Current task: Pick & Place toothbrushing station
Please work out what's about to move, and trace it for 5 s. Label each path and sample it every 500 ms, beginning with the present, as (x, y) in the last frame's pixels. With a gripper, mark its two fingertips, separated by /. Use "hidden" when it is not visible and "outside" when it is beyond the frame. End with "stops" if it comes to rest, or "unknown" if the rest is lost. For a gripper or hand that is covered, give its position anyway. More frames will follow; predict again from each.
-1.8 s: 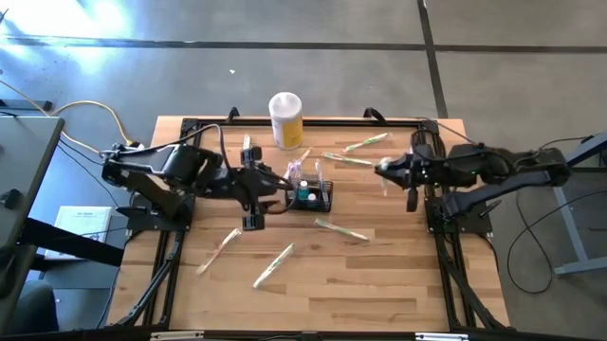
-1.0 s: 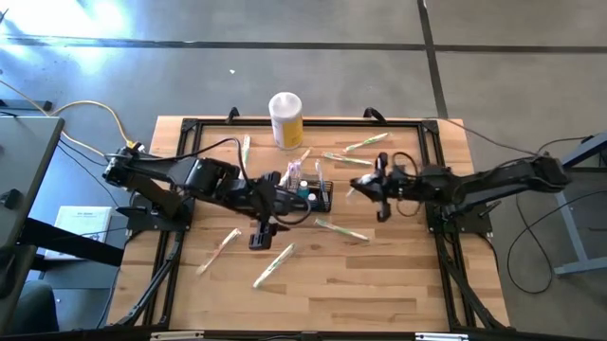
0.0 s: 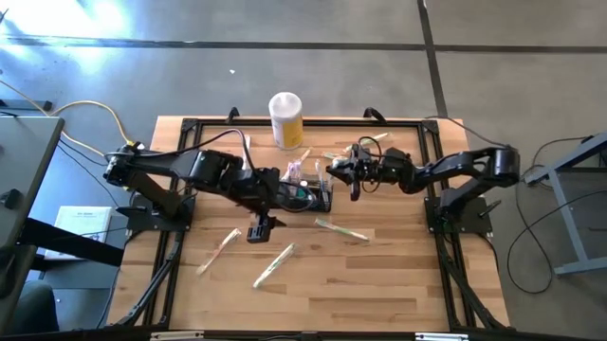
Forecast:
robot's right gripper: (326, 170)/(326, 169) (323, 176)/(323, 176) (322, 179)/(322, 177) (322, 180)/(323, 175) (322, 183)/(323, 173) (322, 187)/(322, 176) (326, 184)/(326, 172) (326, 190)/(326, 177) (326, 191)/(325, 177) (320, 181)/(319, 167) (353, 167)/(358, 155)

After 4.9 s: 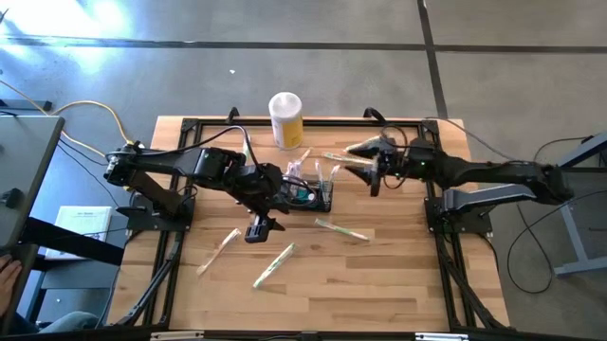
robot's left gripper: (288, 214)/(284, 230) (292, 211)/(288, 227) (290, 231)/(287, 248) (292, 257)/(291, 275) (291, 262)/(288, 280) (285, 245)/(281, 262) (281, 251)/(274, 268) (273, 257)/(266, 273) (273, 255)/(265, 272) (274, 252)/(266, 268) (276, 249)/(269, 266)
robot's right gripper: (345, 166)/(349, 153) (365, 206)/(367, 195) (365, 228)/(365, 215) (358, 231)/(362, 218) (351, 236)/(355, 225) (349, 232)/(354, 224) (351, 233)/(353, 230) (350, 238)/(350, 237) (350, 242)/(350, 242) (355, 243)/(355, 243) (355, 246)/(355, 246)

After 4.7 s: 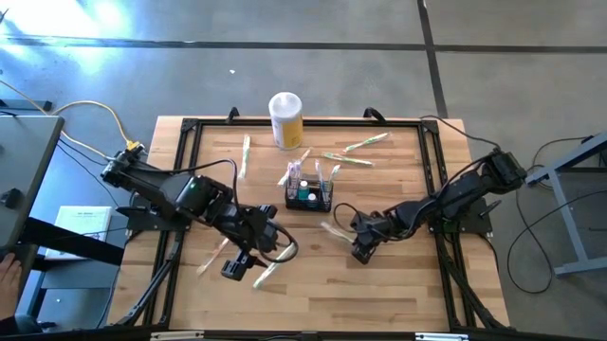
wrapped green toothbrush: (346, 239) (345, 239) (345, 233) (343, 220) (343, 212) (337, 207) (337, 202) (335, 201) (328, 205) (319, 211) (311, 218)
robot's left gripper: (276, 250)/(268, 266) (277, 249)/(269, 265) (280, 249)/(272, 265) (280, 247)/(273, 264) (277, 234)/(271, 250) (273, 223)/(264, 240) (282, 229)/(274, 247) (291, 208)/(289, 226) (298, 205)/(297, 223) (300, 203)/(299, 231) (304, 211)/(302, 237)
robot's right gripper: (355, 245)/(355, 244) (355, 246)/(355, 246) (355, 244)/(355, 244) (354, 231)/(355, 230) (354, 224)/(354, 224) (344, 219)/(344, 219) (344, 210)/(344, 210) (342, 212)/(342, 211) (335, 219)/(335, 219) (328, 220)/(328, 219) (322, 229)/(322, 228)

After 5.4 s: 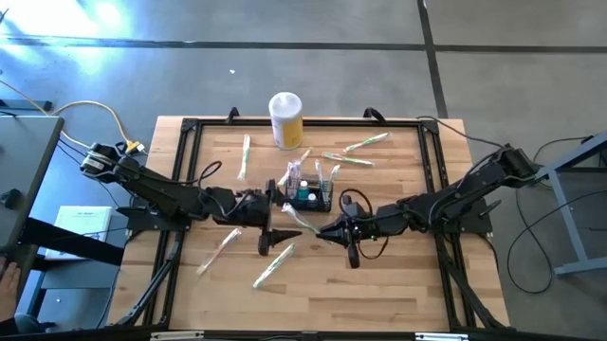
wrapped green toothbrush: (307, 225) (307, 222) (306, 219) (306, 220) (305, 222) (295, 217) (288, 201) (289, 180) (294, 175) (297, 178) (297, 181)
robot's left gripper: (305, 207)/(303, 234) (305, 202)/(304, 229) (303, 196)/(305, 222) (304, 203)/(305, 215) (305, 217)/(305, 217) (300, 215)/(300, 216) (284, 201)/(285, 202) (288, 170)/(288, 171) (294, 174)/(294, 174) (298, 182)/(298, 182) (300, 182)/(301, 183)
robot's right gripper: (318, 235)/(318, 234) (316, 231)/(316, 230) (316, 228)/(316, 228) (316, 229)/(316, 229) (317, 233)/(317, 227) (319, 240)/(319, 222) (324, 239)/(325, 223) stops

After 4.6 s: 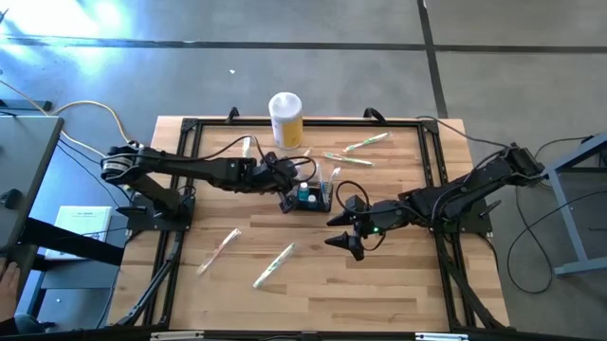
robot's left gripper: (297, 182)/(298, 183) (299, 182)/(300, 184) (299, 186)/(300, 188) (296, 183)/(300, 192) (291, 176)/(295, 186) (283, 176)/(288, 186) (272, 183)/(276, 193) (250, 232)/(251, 243) (236, 254)/(236, 266) (213, 242)/(217, 252) (218, 249)/(222, 259)

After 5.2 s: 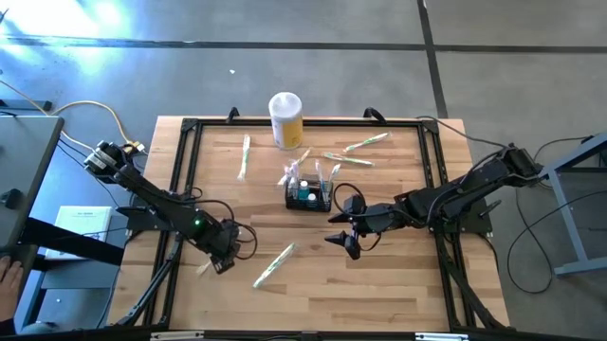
wrapped red toothbrush: (218, 251) (218, 251) (218, 251) (218, 251) (218, 251) (218, 251) (218, 251) (218, 250) (219, 248) (218, 244) (214, 239)
robot's left gripper: (219, 246)/(224, 255) (218, 245)/(223, 255) (219, 245)/(224, 255) (222, 245)/(226, 254) (220, 244)/(225, 253) (219, 246)/(224, 255) (215, 247)/(221, 254) (215, 244)/(220, 252) (217, 246)/(217, 247) (223, 242)/(223, 242) (224, 220)/(224, 220)
robot's right gripper: (326, 238)/(329, 222) (325, 238)/(329, 222) (325, 237)/(329, 221) (325, 236)/(329, 221) (325, 236)/(329, 221) (324, 236)/(329, 221) (321, 238)/(326, 223) (320, 237)/(325, 222) (320, 235)/(325, 221) (320, 240)/(324, 225) (313, 233)/(310, 223)

